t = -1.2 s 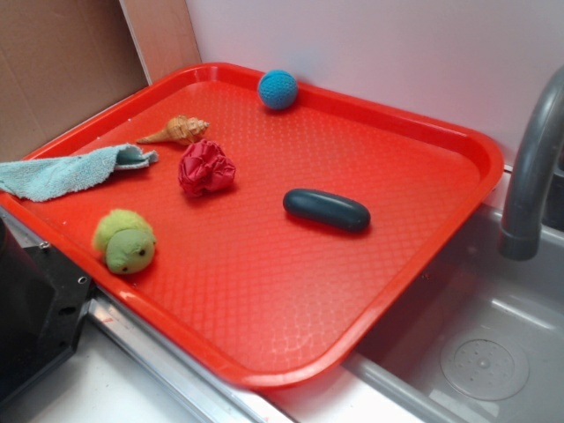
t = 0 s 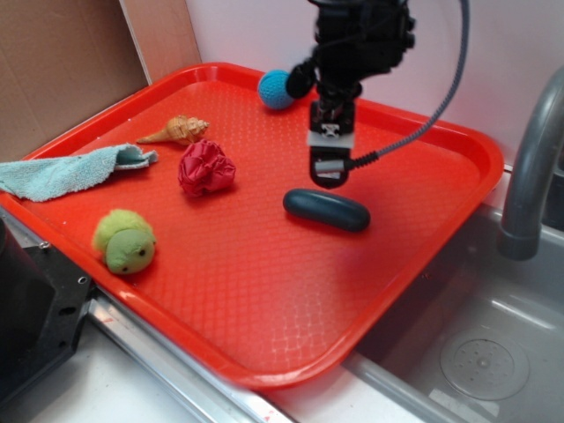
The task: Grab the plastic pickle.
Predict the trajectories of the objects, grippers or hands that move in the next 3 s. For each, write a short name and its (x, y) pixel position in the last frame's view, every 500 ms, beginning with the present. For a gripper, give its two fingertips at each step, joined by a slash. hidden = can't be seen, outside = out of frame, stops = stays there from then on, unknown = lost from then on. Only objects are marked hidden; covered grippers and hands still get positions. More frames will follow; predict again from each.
dark green plastic pickle: (327, 210) (327, 210) (327, 210) (324, 212) (279, 173) (174, 70) (110, 8)
robot's right gripper: (346, 125)/(344, 175) (357, 162)/(317, 209) (337, 167)/(295, 217) (355, 215)/(317, 259) (340, 219)/(317, 249) (198, 85)/(189, 112) (136, 2)/(161, 16)

